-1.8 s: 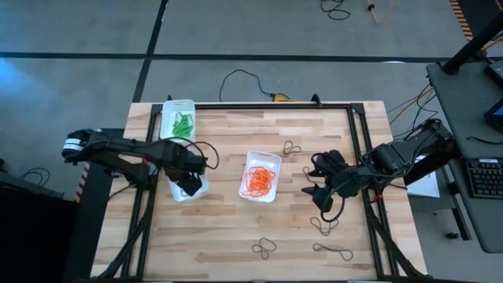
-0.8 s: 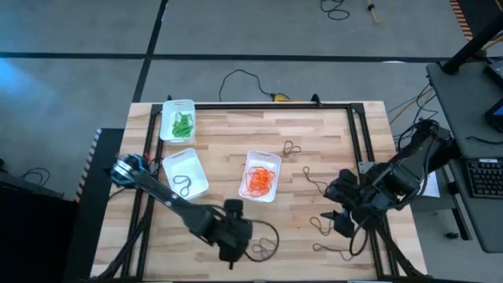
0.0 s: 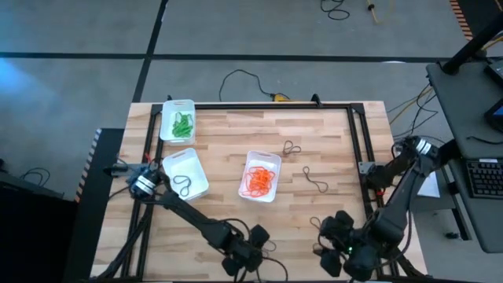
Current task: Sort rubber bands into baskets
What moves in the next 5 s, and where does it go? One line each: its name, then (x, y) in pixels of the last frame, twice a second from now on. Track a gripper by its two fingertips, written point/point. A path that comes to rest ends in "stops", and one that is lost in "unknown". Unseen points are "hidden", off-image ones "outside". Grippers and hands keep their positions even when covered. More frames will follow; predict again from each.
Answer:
black rubber band: (264, 248) hidden hidden hidden hidden hidden (189, 180) hidden hidden hidden hidden
robot's left gripper: (261, 249)/(253, 258) (265, 243)/(259, 251) (262, 240)/(259, 245) (256, 240)/(256, 240) (231, 203)/(231, 203) (190, 173)/(190, 173) (186, 178)/(188, 180) (200, 164)/(205, 173) (214, 159)/(218, 170) (213, 163)/(217, 174) (209, 169)/(213, 181)
robot's right gripper: (315, 252)/(321, 236) (310, 259)/(316, 243) (311, 252)/(317, 237) (314, 249)/(320, 234) (318, 235)/(323, 219) (316, 232)/(321, 216) (327, 247)/(329, 231) (326, 251)/(327, 241) (325, 244)/(325, 244) (307, 240)/(307, 240) (315, 248)/(315, 242)

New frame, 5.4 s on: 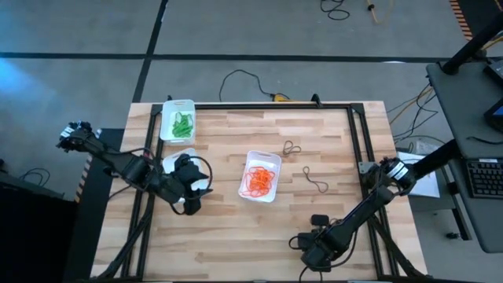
black rubber band: hidden hidden hidden hidden (249, 137) (251, 143) (252, 144) (252, 144) (251, 144) (251, 145) (231, 153)
robot's left gripper: (209, 178)/(212, 189) (211, 177)/(214, 189) (221, 183)/(224, 195) (225, 146)/(229, 155) (232, 127)/(236, 134) (238, 136)/(240, 142) (246, 136)/(246, 144) (250, 140)/(248, 147) (249, 150)/(248, 154) (244, 153)/(244, 153) (234, 149)/(234, 149)
robot's right gripper: (315, 246)/(315, 241) (311, 245)/(311, 244) (281, 215)/(281, 215) (253, 134)/(253, 133) (251, 139)/(251, 139) (251, 140)/(254, 134) (257, 135)/(263, 127) (261, 135)/(268, 127) (262, 137)/(268, 128) (264, 139)/(270, 130) (268, 136)/(274, 126)

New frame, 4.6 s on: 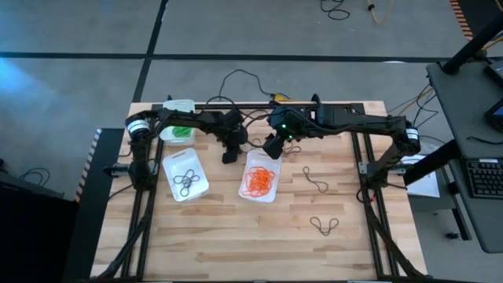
black rubber band: (251, 145) (226, 155) (204, 166) (191, 179) (186, 187) stops
black rubber band: (292, 148) (292, 148) (292, 148) (292, 148) (292, 148) (292, 148) (278, 141) hidden (231, 228) (236, 232) (241, 237)
robot's left gripper: (241, 153)/(241, 153) (231, 149)/(231, 149) (197, 163)/(197, 163) (180, 175)/(180, 175) (181, 171)/(183, 175) (183, 168)/(186, 174) (185, 168)/(188, 174) (192, 164)/(192, 170) (189, 176)/(190, 182) (204, 195)/(203, 203) (218, 218)/(217, 226)
robot's right gripper: (266, 139)/(272, 129) (268, 136)/(274, 126) (267, 136)/(272, 126) (271, 137)/(278, 129) (283, 150)/(293, 150) (282, 151)/(287, 151) (280, 138)/(280, 138) (238, 157)/(238, 157) (233, 208)/(233, 208) (243, 235)/(243, 235) (246, 246)/(251, 238)

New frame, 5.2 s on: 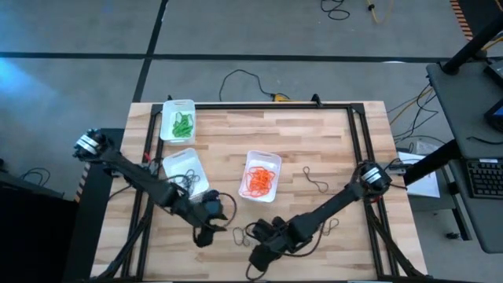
black rubber band: (241, 237) (241, 237) (240, 237) (237, 237) hidden (189, 175) hidden hidden hidden hidden hidden
robot's left gripper: (226, 221)/(226, 230) (244, 233)/(242, 242) (243, 231)/(244, 239) (233, 234)/(233, 234) (202, 195)/(202, 195) (184, 176)/(184, 176) (184, 167)/(188, 171) (187, 164)/(194, 172) (187, 167)/(195, 175) (193, 167)/(200, 175) (199, 164)/(206, 173)
robot's right gripper: (252, 251)/(259, 241) (267, 257)/(275, 246) (271, 258)/(279, 248) (270, 257)/(279, 248) (254, 251)/(261, 243) (256, 208)/(266, 201) (288, 172)/(299, 168) (302, 179)/(312, 176) (307, 182)/(312, 180) (307, 174)/(307, 174) (286, 195)/(286, 195)

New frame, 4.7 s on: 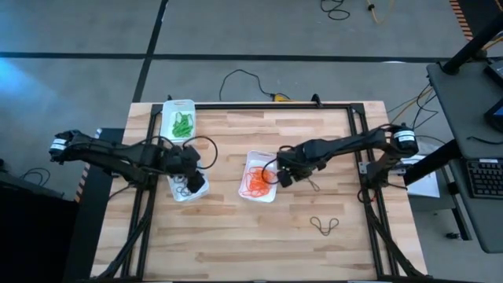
black rubber band: (309, 180) hidden hidden hidden (246, 241) hidden hidden hidden (203, 215) (200, 208) (197, 198)
robot's left gripper: (196, 165)/(202, 174) (201, 166)/(207, 176) (205, 198)/(207, 211) (222, 229)/(220, 243) (241, 238)/(239, 252) (245, 237)/(245, 250) (246, 237)/(246, 245) (244, 242)/(244, 242) (222, 215)/(222, 215) (176, 172)/(176, 172) (184, 179)/(184, 179)
robot's right gripper: (298, 176)/(298, 176) (274, 218)/(274, 218) (247, 251)/(247, 251) (241, 249)/(241, 249) (248, 253)/(248, 253) (252, 252)/(252, 252) (255, 252)/(255, 251) (253, 256)/(256, 249) (261, 246)/(269, 232) (292, 230)/(301, 219) (311, 231)/(320, 222)

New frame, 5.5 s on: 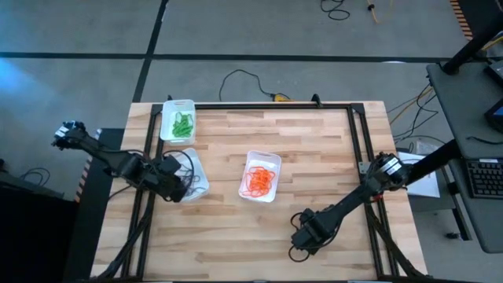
black rubber band: hidden hidden (258, 241) (250, 226) (260, 232) (268, 241) (269, 243) (268, 244) (263, 241) (236, 215) (200, 175)
robot's left gripper: (182, 180)/(184, 182) (184, 169)/(188, 176) (194, 170)/(195, 179) (214, 207)/(213, 218) (234, 222)/(233, 233) (257, 239)/(256, 250) (269, 241)/(268, 252) (268, 240)/(268, 249) (267, 242)/(267, 242) (242, 215)/(242, 215) (196, 176)/(196, 176)
robot's right gripper: (322, 237)/(328, 229) (324, 234)/(324, 233) (301, 247)/(301, 247) (248, 233)/(248, 233) (261, 239)/(261, 239) (271, 250)/(271, 250) (272, 252)/(272, 252) (271, 252)/(271, 252) (272, 256)/(273, 255) (280, 243)/(285, 236) (278, 207)/(283, 201)

